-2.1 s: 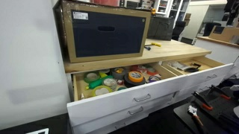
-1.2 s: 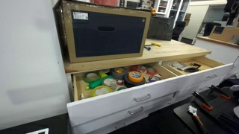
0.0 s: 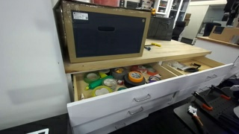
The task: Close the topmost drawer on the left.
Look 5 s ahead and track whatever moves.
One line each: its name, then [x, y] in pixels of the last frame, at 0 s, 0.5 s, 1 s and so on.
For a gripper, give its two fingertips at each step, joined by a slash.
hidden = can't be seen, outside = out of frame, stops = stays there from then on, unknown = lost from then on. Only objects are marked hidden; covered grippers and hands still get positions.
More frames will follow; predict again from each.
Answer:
gripper: [227, 25]/[224, 21] [227, 25]/[224, 21] [228, 25]/[224, 21] [221, 28]/[215, 26] [204, 35]/[195, 36] [203, 51]/[194, 54] [191, 65]/[187, 68] [185, 74]/[185, 74] [188, 77]/[188, 77] [190, 78]/[190, 78] [190, 78]/[190, 78]

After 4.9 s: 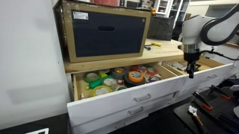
gripper: [190, 78]/[190, 78] [190, 78]/[190, 78] [180, 75]/[180, 75] [175, 80]/[175, 80] [173, 80]/[173, 80] [169, 83]/[169, 83] [168, 84]/[168, 84] [167, 85]/[167, 86] [167, 84]/[167, 84] [169, 82]/[169, 82] [172, 85]/[172, 85]

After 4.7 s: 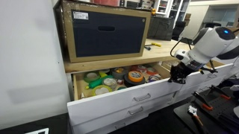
white drawer with tape rolls: [125, 87] [125, 87] [125, 87] [124, 87] [123, 85] [122, 83] stops
gripper: [169, 82]/[169, 82] [173, 87]/[173, 87] [168, 90]/[168, 91] [167, 91]/[167, 91] [166, 81]/[166, 81] [166, 71]/[166, 71] [169, 82]/[169, 82] [169, 84]/[169, 84] [169, 84]/[169, 84] [167, 80]/[167, 80] [167, 80]/[167, 80]

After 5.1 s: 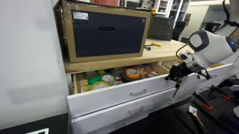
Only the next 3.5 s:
white drawer with tape rolls: [122, 83] [121, 81] [119, 78] [116, 73] [114, 71] stops
gripper: [167, 80]/[167, 80] [165, 80]/[165, 80] [159, 74]/[159, 74] [152, 67]/[152, 67] [149, 66]/[149, 66] [152, 71]/[152, 71] [160, 71]/[160, 71] [170, 69]/[170, 69]

